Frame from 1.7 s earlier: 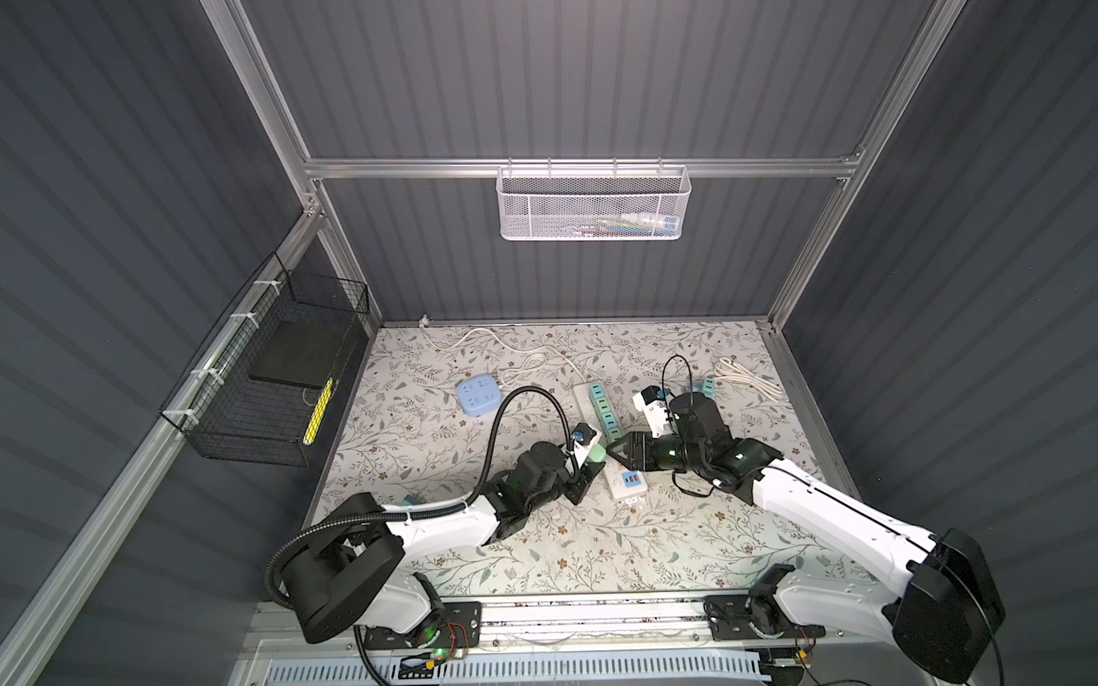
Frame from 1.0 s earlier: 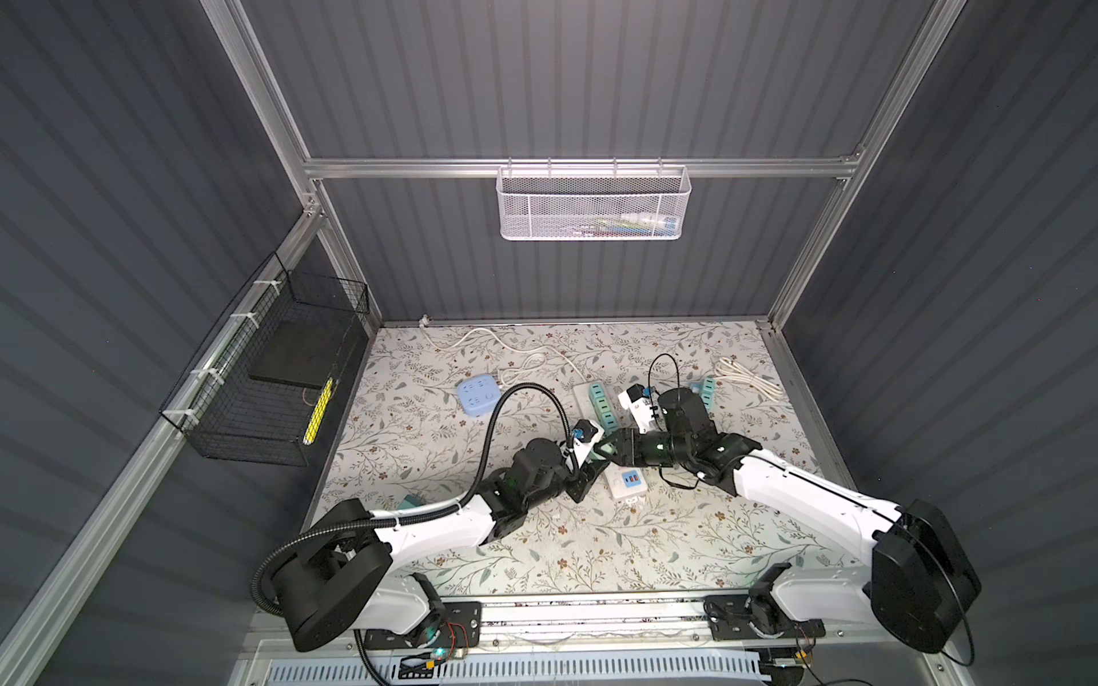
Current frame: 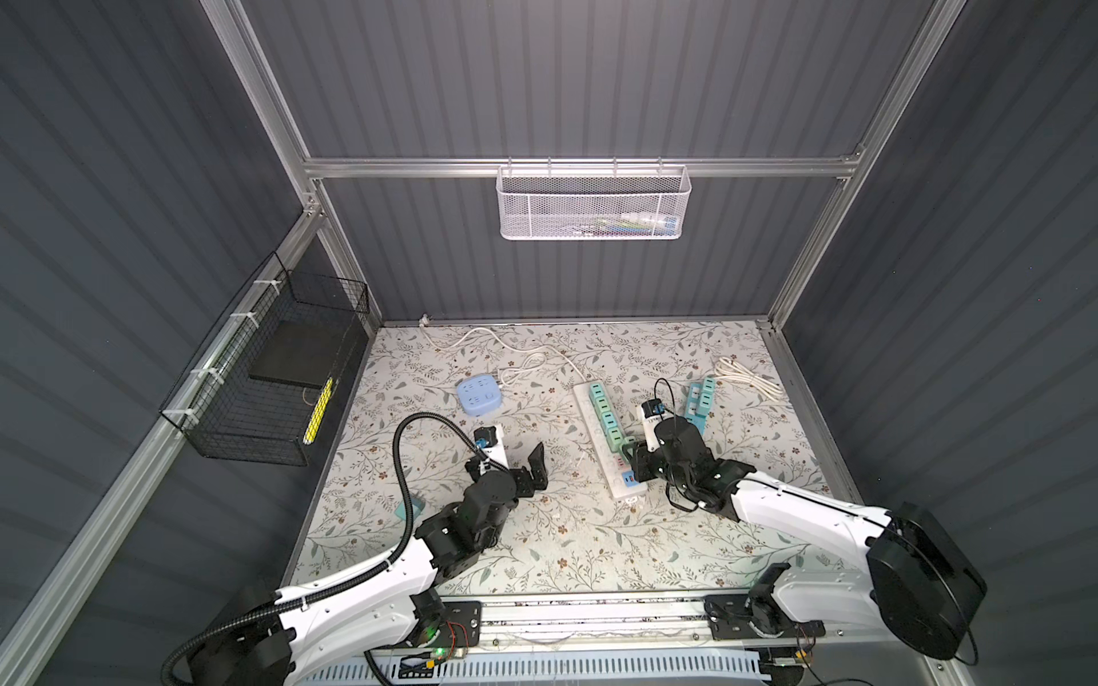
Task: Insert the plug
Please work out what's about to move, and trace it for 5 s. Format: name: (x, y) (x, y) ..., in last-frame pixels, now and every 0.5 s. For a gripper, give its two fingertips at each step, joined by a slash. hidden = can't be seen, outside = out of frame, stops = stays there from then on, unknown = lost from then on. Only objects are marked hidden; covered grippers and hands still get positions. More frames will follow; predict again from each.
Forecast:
long white power strip: (611, 441) (611, 441) (611, 441) (611, 441) (611, 441) (611, 441) (610, 441) (609, 440) (606, 436) (609, 412) (613, 409)
robot's left gripper: (498, 448)/(542, 446) (495, 449)/(539, 447) (495, 449)/(540, 448) (494, 450)/(539, 449) (494, 450)/(539, 449) (494, 450)/(539, 449) (494, 450)/(539, 449) (494, 450)/(538, 450) (489, 449)/(534, 449) (478, 442)/(524, 438) (456, 395)/(498, 381)
robot's right gripper: (624, 449)/(634, 447) (622, 453)/(632, 451) (620, 453)/(631, 451) (620, 452)/(631, 450) (625, 449)/(635, 448) (622, 452)/(633, 451) (620, 452)/(630, 450) (617, 455)/(628, 452) (613, 454)/(624, 451) (617, 427)/(627, 425) (614, 425)/(644, 417)

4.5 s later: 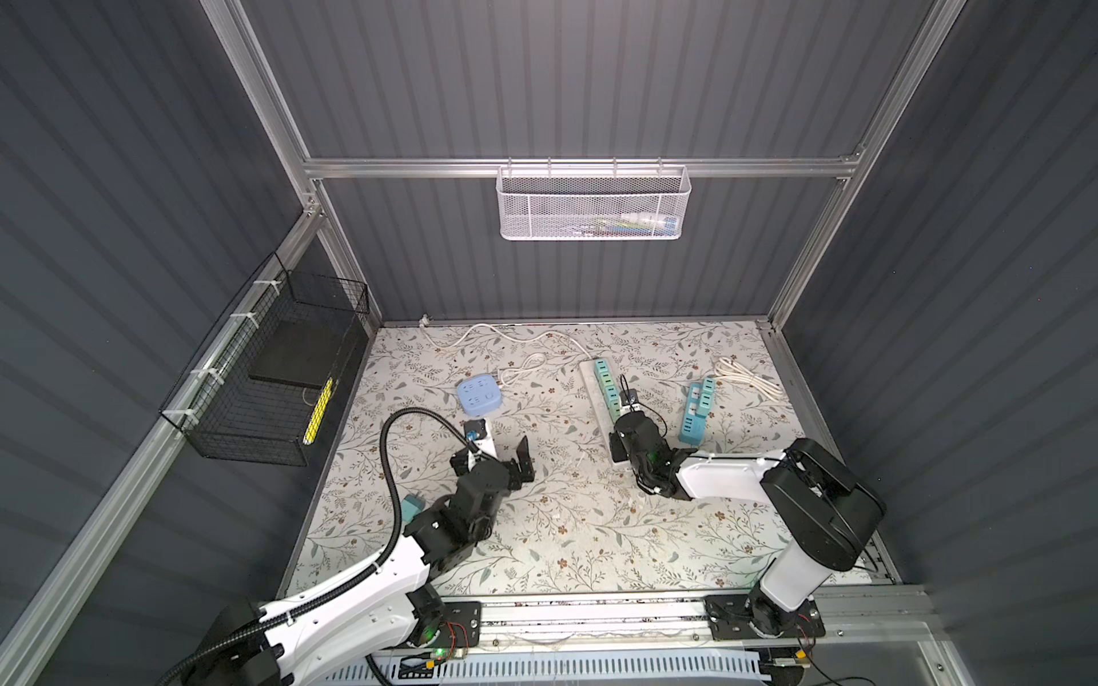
light blue square socket: (479, 396) hidden (480, 398) (482, 400) (494, 414) (508, 439) (511, 451) stops
robot's left gripper: (478, 442)/(524, 438) (456, 395)/(498, 381) (452, 376)/(489, 363) (461, 368)/(493, 360) (471, 389)/(499, 383) (489, 423)/(519, 416) (438, 426)/(474, 407) (390, 510)/(419, 476) (412, 496)/(438, 469) (449, 461)/(478, 443) (441, 480)/(472, 457)
robot's right gripper: (617, 427)/(627, 425) (614, 425)/(644, 417) (617, 410)/(653, 400) (617, 413)/(654, 401) (616, 418)/(653, 406) (619, 417)/(656, 405) (620, 416)/(659, 404) (617, 422)/(655, 409) (615, 424)/(653, 411) stops

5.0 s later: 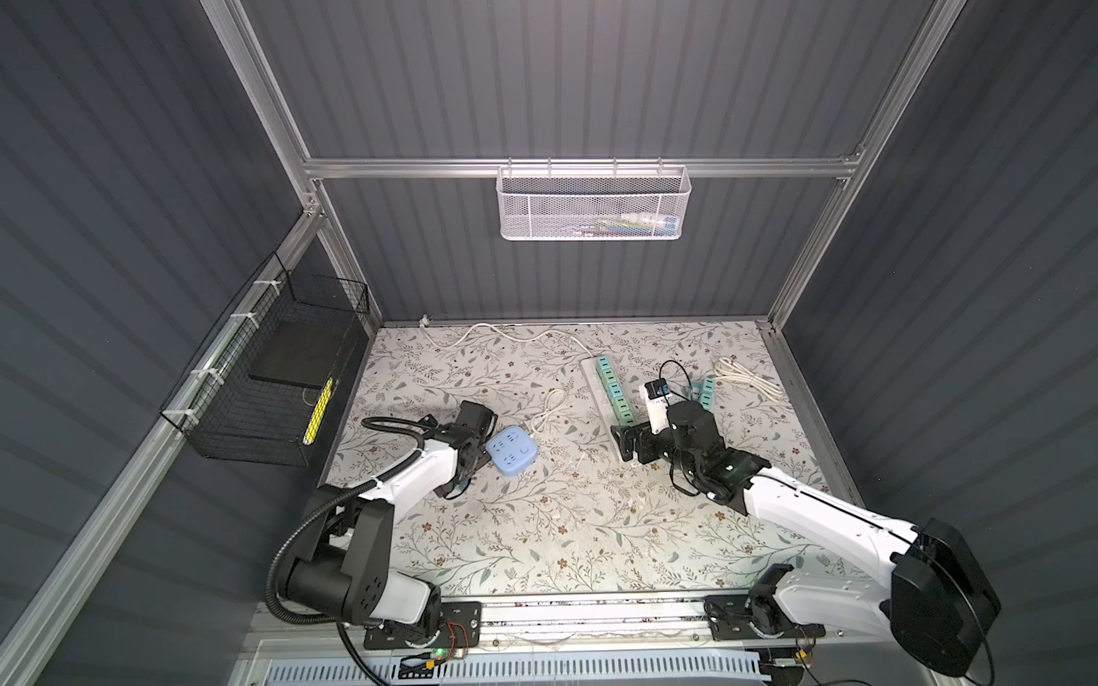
robot's left gripper: (441, 480)/(472, 457) (438, 505)/(463, 483) (435, 494)/(452, 479) (445, 476)/(462, 468) (541, 442)/(560, 447) (572, 487)/(589, 501) (567, 490)/(590, 511) (567, 490)/(586, 506) (566, 492)/(584, 506) (566, 492)/(580, 504) (562, 468)/(578, 480)
robot's right gripper: (612, 429)/(649, 416) (611, 430)/(648, 417) (612, 429)/(649, 416) (612, 429)/(649, 416) (623, 419)/(663, 410) (643, 413)/(684, 411) (642, 413)/(684, 411) (641, 414)/(682, 412) (639, 417)/(680, 415) (638, 417)/(679, 415) (635, 407)/(667, 405)

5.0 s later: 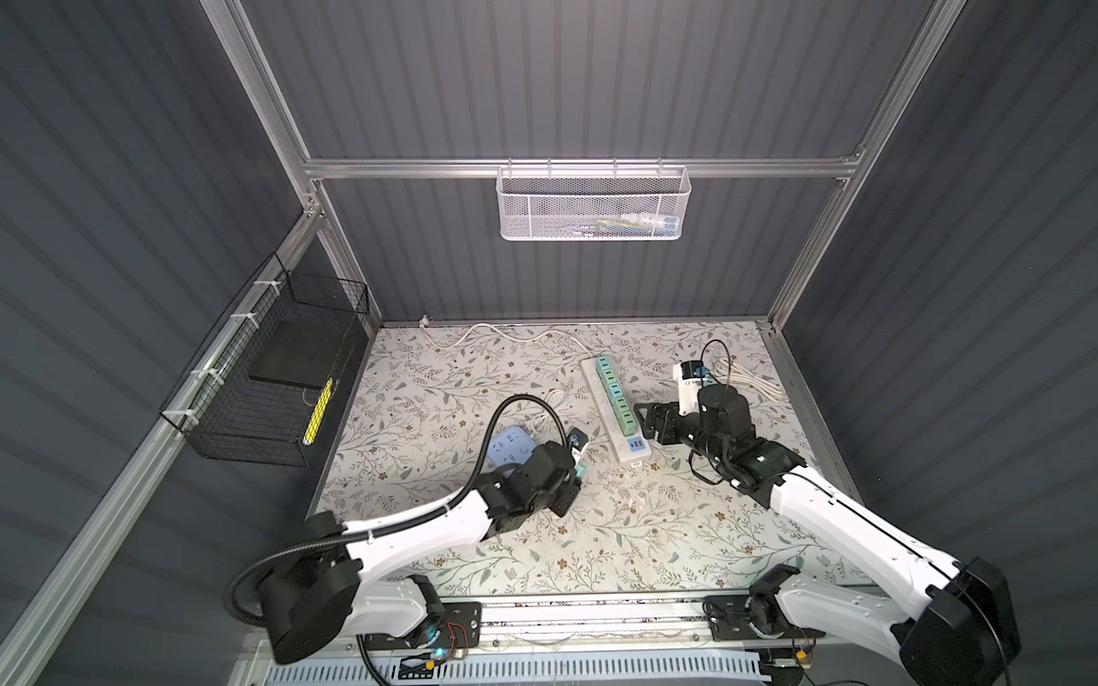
teal plug adapter: (578, 470) (573, 458) (571, 452) (566, 453) (546, 450) (525, 447) hidden hidden hidden hidden hidden
robot's left gripper: (562, 468)/(578, 480) (556, 448)/(573, 460) (558, 446)/(574, 459) (555, 447)/(576, 463) (467, 443)/(511, 438) (430, 461)/(471, 443) (430, 460)/(469, 441) (431, 462)/(470, 442) (433, 458)/(470, 437) stops
robot's right gripper: (635, 407)/(667, 405) (587, 419)/(600, 416) (563, 451)/(574, 446) (563, 453)/(569, 450) (541, 439)/(549, 434) (519, 447)/(528, 442) (509, 445)/(519, 440) (508, 450)/(517, 444) (513, 451)/(522, 445) (526, 444)/(536, 438) (528, 453)/(538, 447)

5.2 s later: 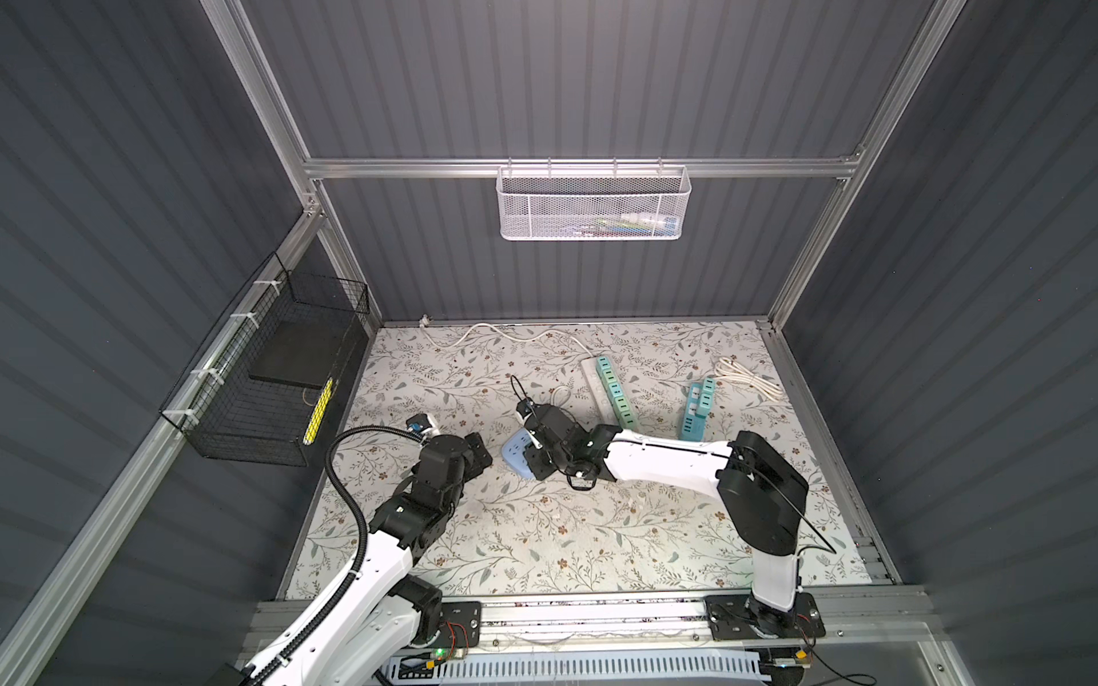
robot's left gripper: (442, 455)/(478, 436) (443, 454)/(479, 434) (443, 454)/(479, 434) (443, 454)/(480, 435) (446, 454)/(483, 436) (449, 434)/(490, 416) (455, 433)/(495, 416) (455, 433)/(496, 417) (458, 403)/(503, 392) (438, 427)/(483, 425) (412, 429)/(454, 405)
robot's right gripper: (527, 454)/(536, 448) (526, 453)/(536, 447) (526, 456)/(535, 448) (527, 458)/(536, 451) (528, 458)/(537, 451) (533, 447)/(556, 432) (536, 442)/(559, 428) (540, 451)/(564, 436) (580, 400)/(621, 382) (680, 379)/(727, 377) (705, 391)/(737, 404)

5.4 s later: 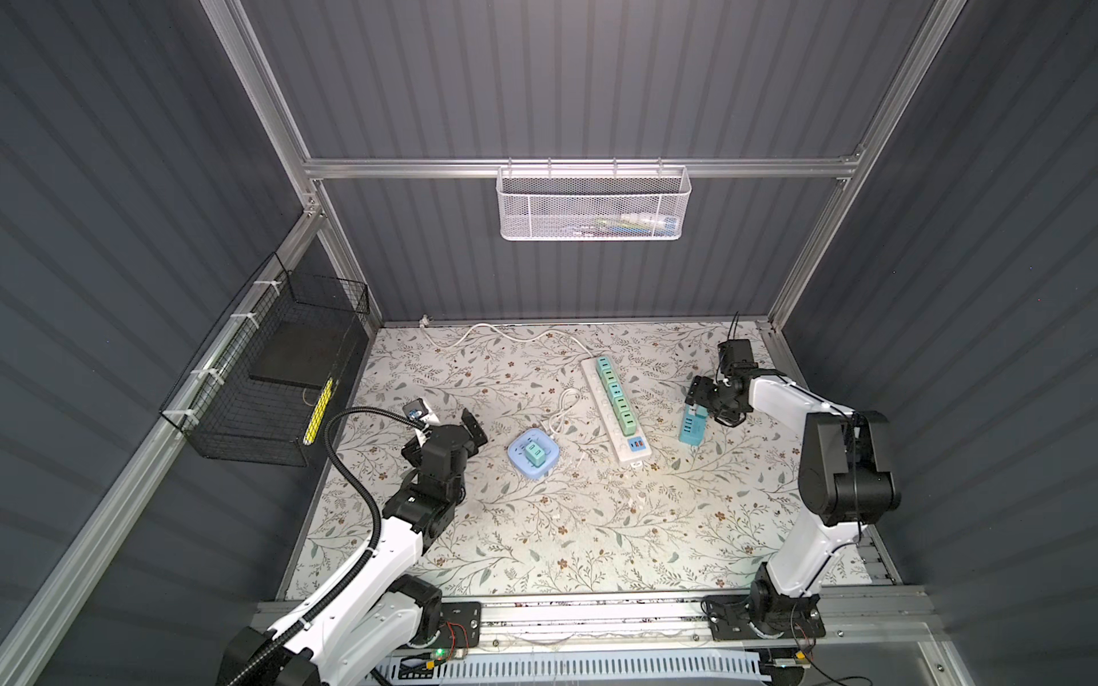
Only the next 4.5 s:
short teal power strip: (697, 413) (692, 413) (676, 411) (648, 406) stops
robot's left gripper: (424, 432)/(467, 411) (427, 429)/(469, 409) (426, 427)/(468, 407) (428, 427)/(471, 408) (443, 401)/(488, 388) (436, 439)/(480, 434) (422, 428)/(465, 424) (424, 415)/(465, 412) stops
robot's right gripper: (687, 398)/(715, 411) (680, 409)/(704, 417) (662, 410)/(681, 413) (633, 411)/(657, 410) (642, 374)/(682, 372) (693, 387)/(737, 390) (708, 396)/(752, 397) (713, 410)/(756, 414) (722, 401)/(765, 410) (722, 402)/(764, 410)

